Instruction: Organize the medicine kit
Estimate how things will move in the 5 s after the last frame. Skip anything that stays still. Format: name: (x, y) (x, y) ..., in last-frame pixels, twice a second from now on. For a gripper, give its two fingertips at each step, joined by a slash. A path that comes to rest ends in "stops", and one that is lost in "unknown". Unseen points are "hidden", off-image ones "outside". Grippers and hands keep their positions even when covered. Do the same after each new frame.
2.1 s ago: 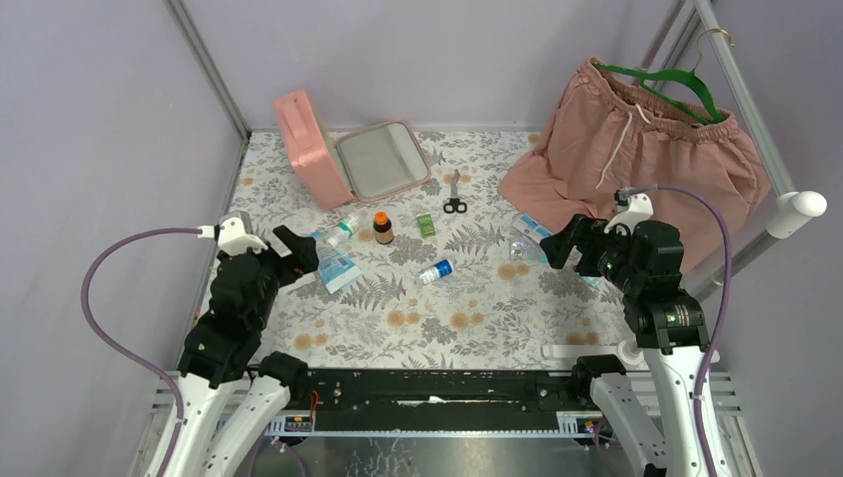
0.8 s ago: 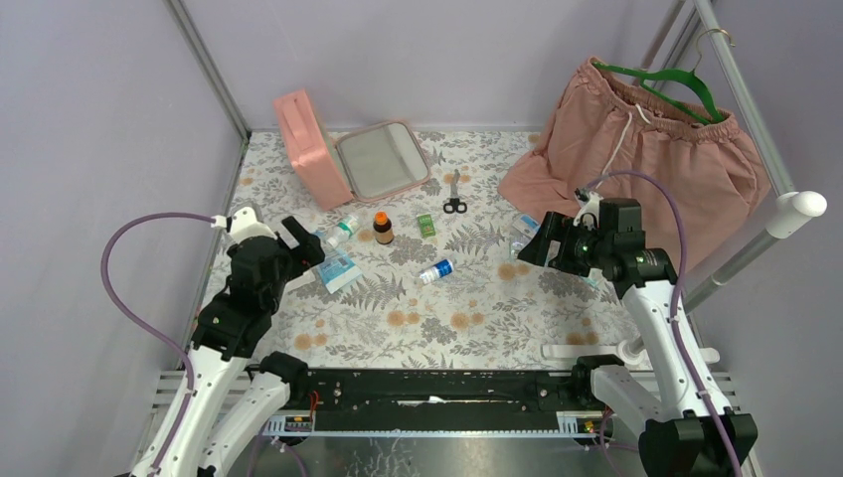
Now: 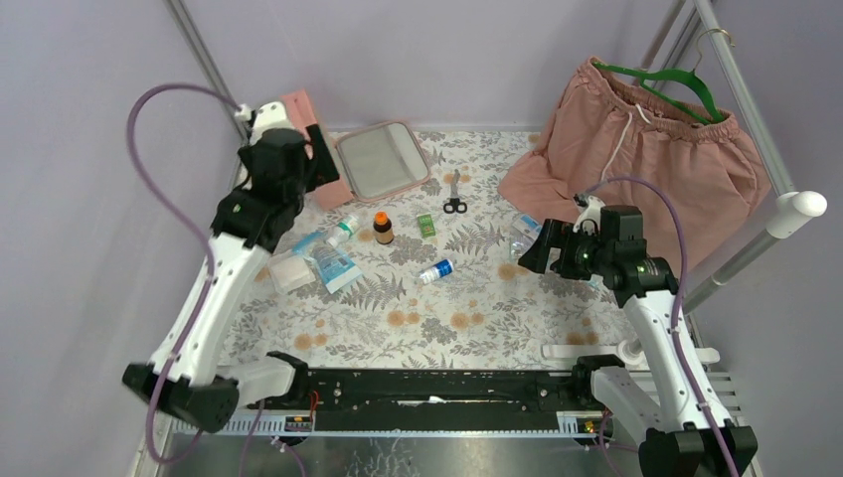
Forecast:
pink medicine case: (350, 156) (350, 156) (349, 156) (352, 158) (373, 164) (377, 168) (367, 168) (377, 174) stops
black-handled scissors: (454, 194) (454, 194) (454, 194) (455, 194) (461, 195) (474, 195) stops
white bottle with green label: (344, 231) (344, 231) (344, 231) (344, 231) (345, 232) (355, 248) stops
robot's left gripper: (280, 175)/(323, 160) (292, 138)/(334, 131) (295, 148)/(331, 149) (272, 149)/(303, 147) (276, 177)/(280, 176) (286, 183)/(291, 182) (277, 189)/(281, 188) (297, 209)/(301, 207) (281, 196)/(301, 184) (277, 204)/(303, 188) (284, 213)/(313, 196)
robot's right gripper: (519, 261)/(550, 266) (521, 261)/(553, 265) (522, 261)/(554, 265) (522, 262)/(554, 266) (522, 262)/(554, 266) (522, 262)/(554, 266) (522, 262)/(553, 267) (522, 262)/(553, 267) (522, 257)/(553, 265) (517, 221)/(546, 231) (479, 197)/(510, 197)

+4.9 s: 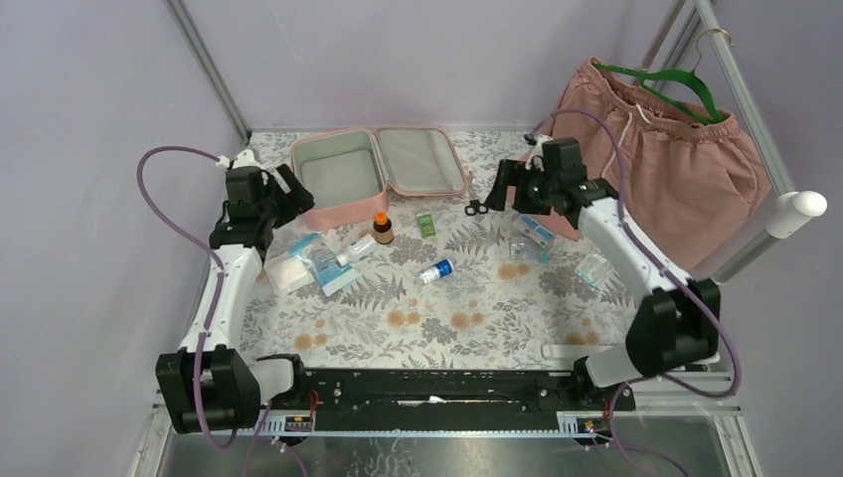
robot's right gripper: (486, 203)/(517, 206) (468, 190)/(494, 186) (466, 192)/(487, 187) (467, 195)/(481, 191) (474, 195)/(480, 194) (473, 182)/(478, 181) (466, 184)/(486, 180) (472, 198)/(491, 198) (474, 196)/(488, 197) (478, 204)/(489, 204) (479, 205)/(489, 204)

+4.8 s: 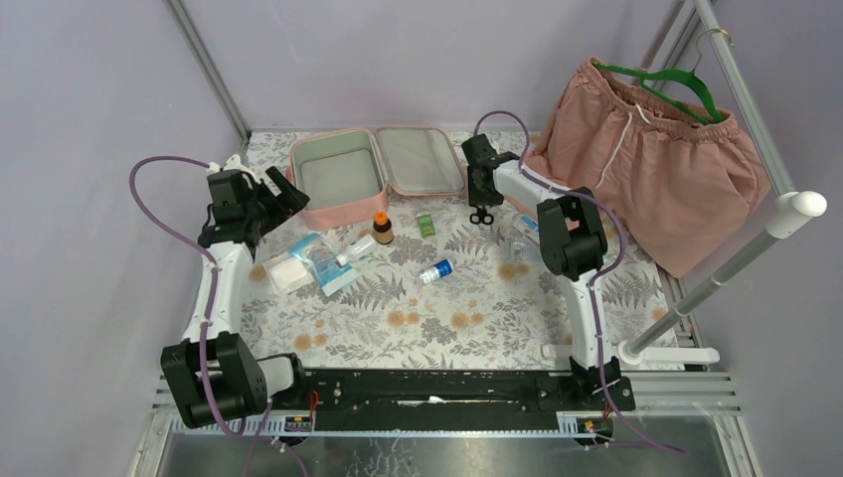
black-handled scissors: (481, 204) (483, 206) (475, 212) (472, 213) (472, 213) (474, 215) (476, 227) (471, 236) stops
robot's left gripper: (281, 215)/(307, 196) (281, 215)/(307, 196) (281, 215)/(306, 196) (281, 216)/(307, 197) (280, 216)/(306, 197) (280, 216)/(306, 197) (280, 216)/(306, 197) (280, 216)/(306, 197) (280, 216)/(306, 197) (280, 217)/(306, 197) (308, 195)/(343, 183)
robot's right gripper: (478, 205)/(491, 204) (480, 204)/(487, 203) (483, 210)/(488, 209) (472, 197)/(486, 196) (469, 205)/(485, 207) (474, 204)/(480, 204) (474, 217)/(478, 216) (467, 224)/(471, 223) (459, 207)/(462, 205) (457, 222)/(467, 219) (500, 216)/(515, 217)

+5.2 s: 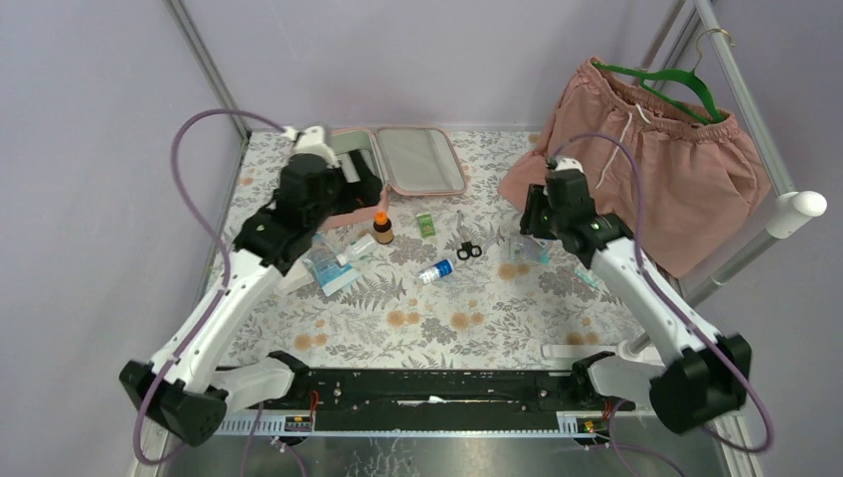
robot's left gripper: (342, 190)/(380, 182) (361, 170)/(402, 163) (379, 176)/(418, 172) (433, 219)/(471, 215) (449, 227)/(485, 222) (447, 239)/(480, 233) (449, 227)/(476, 218) (444, 231)/(469, 225) (443, 231)/(467, 225) (441, 231)/(464, 228) (443, 231)/(459, 229)
robot's right gripper: (521, 223)/(538, 225) (531, 253)/(550, 256) (535, 258)/(553, 262) (535, 264)/(554, 267) stops

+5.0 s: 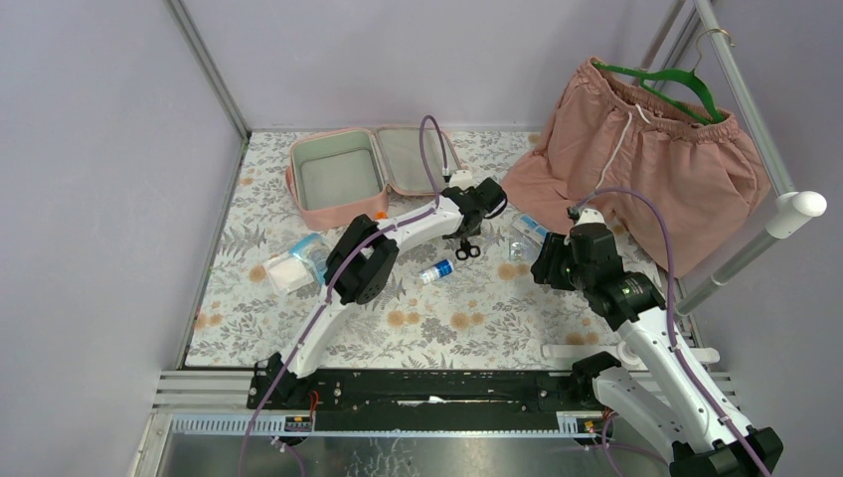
black-handled scissors: (464, 240) (456, 241) (453, 244) (452, 239) (433, 211) (368, 163) (345, 160) (352, 181) stops
robot's left gripper: (443, 231)/(459, 229) (448, 231)/(453, 230) (445, 232)/(449, 232) (445, 226)/(450, 226) (431, 197)/(437, 196) (346, 151)/(351, 149) (332, 152)/(338, 150) (329, 163)/(344, 158) (313, 183)/(338, 173) (323, 245)/(348, 236) (307, 255)/(329, 242)

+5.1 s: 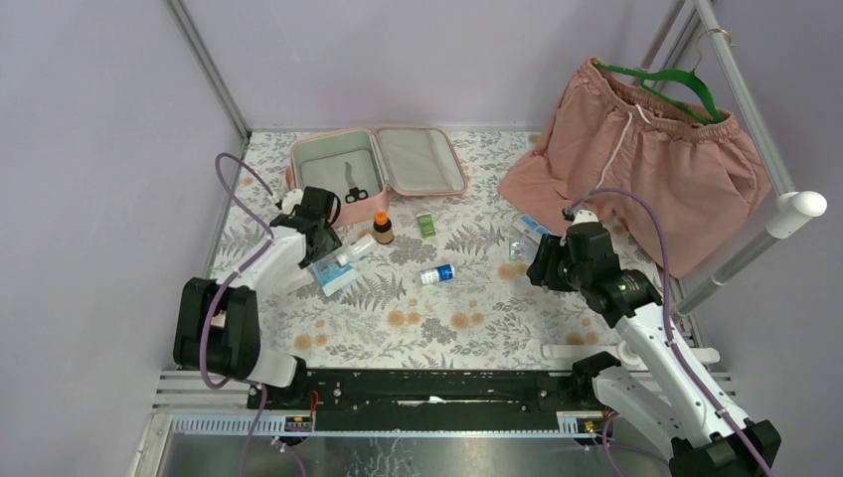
light blue packet: (324, 264) (324, 264) (324, 265) (319, 252) (318, 212) (337, 160) (348, 162) (356, 174) stops
robot's left gripper: (307, 260)/(328, 247) (313, 264)/(325, 257) (315, 263)/(319, 261) (313, 258)/(313, 258) (299, 200)/(299, 200) (329, 155)/(329, 155) (337, 165)/(351, 162) (295, 176)/(312, 166) (274, 243)/(299, 227) (328, 244)/(356, 238) (332, 229)/(360, 232)

